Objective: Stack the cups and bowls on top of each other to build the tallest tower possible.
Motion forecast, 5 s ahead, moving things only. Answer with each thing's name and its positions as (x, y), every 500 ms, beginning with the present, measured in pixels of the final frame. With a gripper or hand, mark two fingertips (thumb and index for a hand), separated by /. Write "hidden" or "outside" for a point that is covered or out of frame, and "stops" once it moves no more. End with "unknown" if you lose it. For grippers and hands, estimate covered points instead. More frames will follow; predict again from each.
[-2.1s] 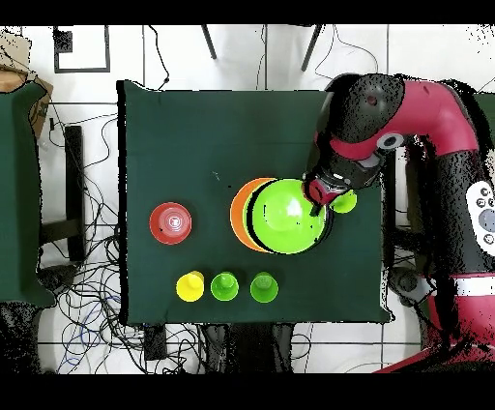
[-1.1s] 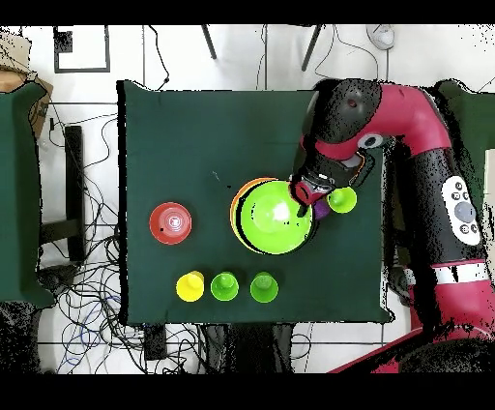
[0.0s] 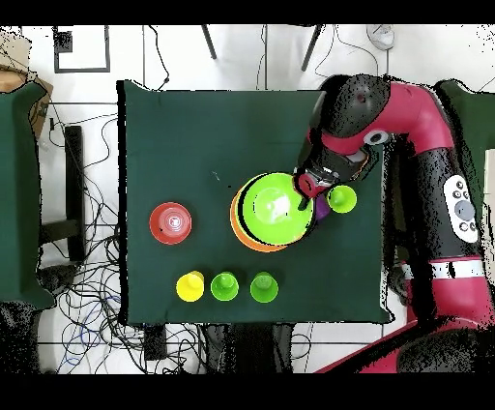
large green bowl: (278, 209) (268, 192) (265, 194) (272, 196) (272, 196) (273, 196) (275, 195) (278, 194) (281, 192) (288, 188) (299, 180)
gripper: (304, 208)/(304, 208) (296, 193)/(296, 193) (291, 193)/(291, 193) (299, 194)/(299, 194) (299, 194)/(299, 194) (298, 193)/(298, 193) (300, 192)/(300, 192) (304, 190)/(304, 190) (308, 188)/(308, 188) (312, 186)/(312, 186) (326, 177)/(326, 177)

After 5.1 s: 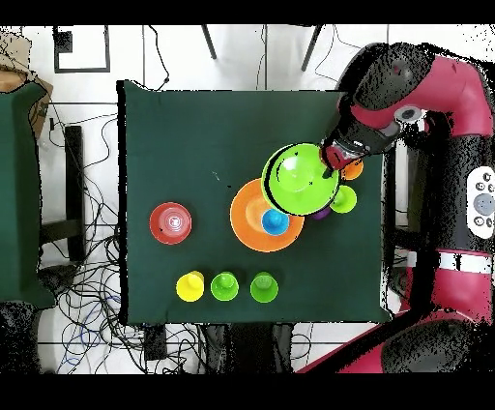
large green bowl: (302, 179) (306, 173) (310, 175) (313, 179) (312, 183) (305, 187) (302, 188) (302, 187) (301, 186) (297, 184) (292, 183)
gripper: (329, 174)/(329, 174) (333, 170)/(333, 170) (336, 173)/(336, 173) (340, 177)/(340, 177) (340, 183)/(340, 183) (331, 185)/(331, 185) (327, 184)/(327, 184) (328, 184)/(328, 184) (327, 182)/(327, 182) (322, 180)/(322, 180) (317, 180)/(317, 180)

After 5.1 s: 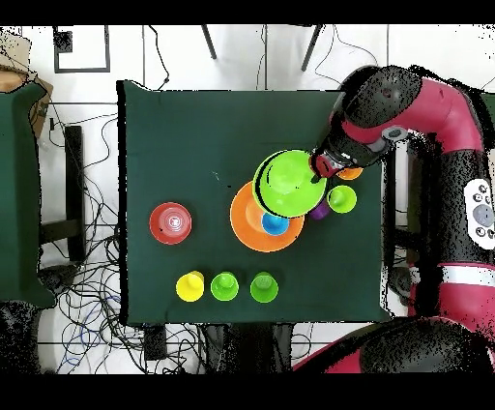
large green bowl: (291, 183) (291, 186) (291, 188) (289, 189) (288, 186) (291, 185) (292, 189) (288, 191) (284, 192) (284, 193) (287, 195)
gripper: (317, 180)/(317, 180) (317, 182)/(317, 182) (318, 186)/(318, 186) (316, 186)/(316, 186) (313, 182)/(313, 182) (316, 181)/(316, 181) (318, 186)/(318, 186) (314, 187)/(314, 187) (311, 187)/(311, 187) (312, 189)/(312, 189) (316, 192)/(316, 192)

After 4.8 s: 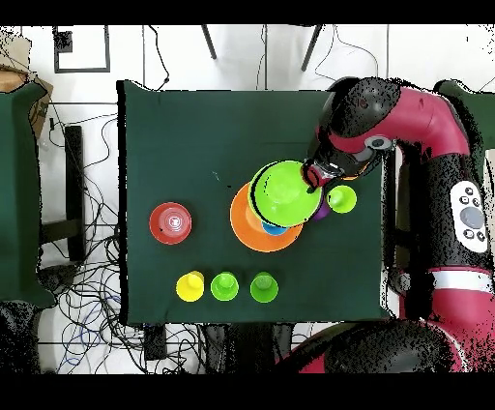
large green bowl: (285, 193) (289, 198) (291, 200) (292, 198) (287, 195) (281, 199) stops
gripper: (314, 190)/(314, 190) (317, 195)/(317, 195) (319, 197)/(319, 197) (320, 194)/(320, 194) (317, 189)/(317, 189) (307, 195)/(307, 195) stops

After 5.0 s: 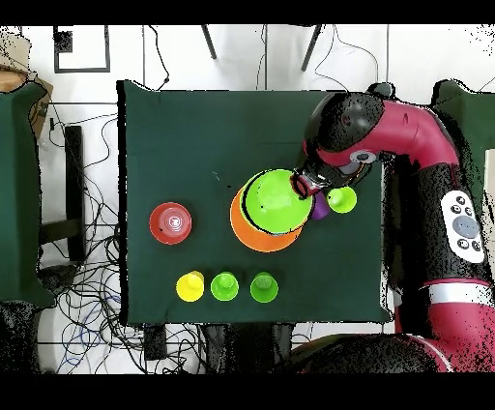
large green bowl: (278, 201) (277, 202) (276, 162) (276, 148) stops
gripper: (306, 197)/(306, 197) (305, 198)/(305, 197) (300, 200)/(313, 192) (301, 199)/(314, 191) (300, 196)/(313, 188) (292, 181)/(304, 172) (283, 172)/(295, 164) (274, 179)/(285, 172) (266, 185)/(277, 178) stops

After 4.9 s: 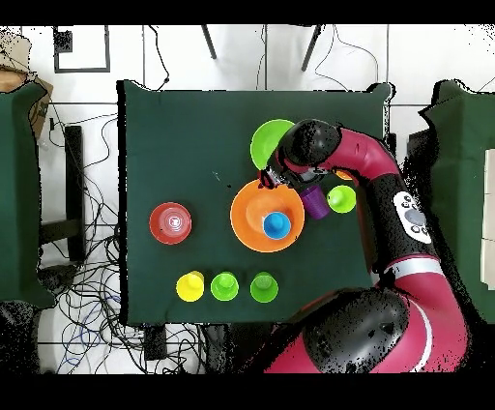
large orange bowl: (268, 215) (268, 215) (268, 215) (268, 215) (268, 215) (268, 215) (268, 215) (271, 212) (274, 210) (275, 223) (275, 223)
blue cup: (276, 225) (276, 225) (276, 225) (276, 225) (276, 225) (276, 225) (276, 225) (282, 218) (286, 216) (280, 224) (282, 217)
human hand: outside outside outside outside outside outside (1, 240)/(2, 243) (7, 230)/(11, 235) (12, 224)/(17, 230) (12, 224)/(17, 230) (15, 220)/(19, 224)
gripper: (264, 185)/(275, 178) (263, 182)/(274, 175) (259, 174)/(270, 166) (259, 165)/(272, 157) (271, 171)/(284, 162) (278, 171)/(290, 162) (273, 175)/(284, 166) (266, 172)/(277, 163) (267, 173)/(278, 163) (266, 176)/(277, 167) (264, 178)/(275, 170)

